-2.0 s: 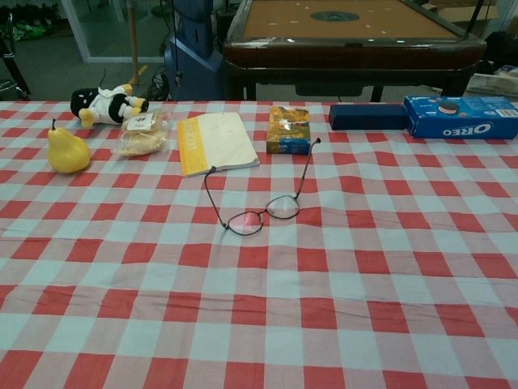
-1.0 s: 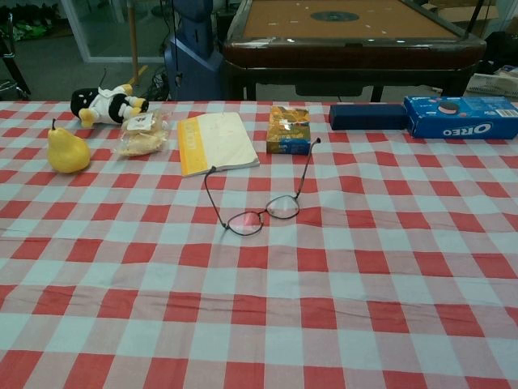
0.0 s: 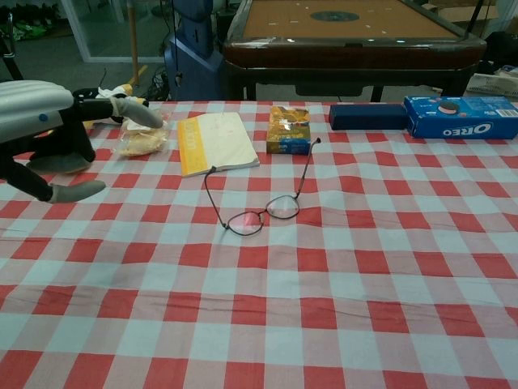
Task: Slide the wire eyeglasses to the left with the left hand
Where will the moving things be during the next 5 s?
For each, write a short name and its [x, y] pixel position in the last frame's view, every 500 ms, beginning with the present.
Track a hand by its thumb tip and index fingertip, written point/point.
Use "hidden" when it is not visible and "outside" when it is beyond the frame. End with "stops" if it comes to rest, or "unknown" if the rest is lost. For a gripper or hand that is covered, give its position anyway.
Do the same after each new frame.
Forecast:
wire-frame eyeglasses: [261, 197] [261, 197] [261, 197] [261, 197] [220, 208] [150, 196] [147, 197] stops
left robot hand: [104, 185]/[161, 124] [167, 205]/[225, 136] [215, 246]/[276, 180] [193, 237]/[242, 182] [125, 216]/[179, 169] [69, 184]/[119, 139] [91, 173]/[140, 113] [119, 201]/[175, 132] [148, 237]/[207, 168] [137, 236]/[189, 169] [122, 238]/[169, 172]

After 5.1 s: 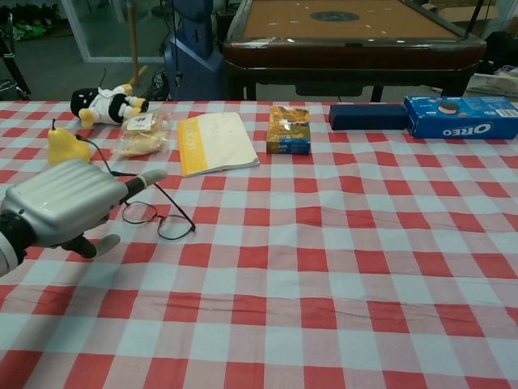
wire-frame eyeglasses: [142, 197] [140, 201] [139, 203] [139, 203] [140, 203] [142, 204] [149, 209] [152, 214] [153, 217] [155, 221] [155, 221]
left robot hand: [119, 238]/[166, 173] [110, 242]/[153, 182] [99, 235]/[140, 176] [28, 236]/[74, 172] [22, 206]/[56, 145] [65, 216]/[99, 154] [102, 228]/[134, 165] [121, 253]/[156, 189] [119, 261]/[154, 196] [121, 271]/[155, 205] [108, 256]/[141, 190]

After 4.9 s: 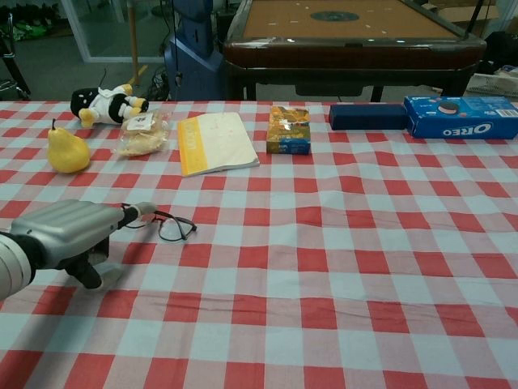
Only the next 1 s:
left robot hand: [121, 272]/[155, 207] [59, 190]/[83, 122] outside

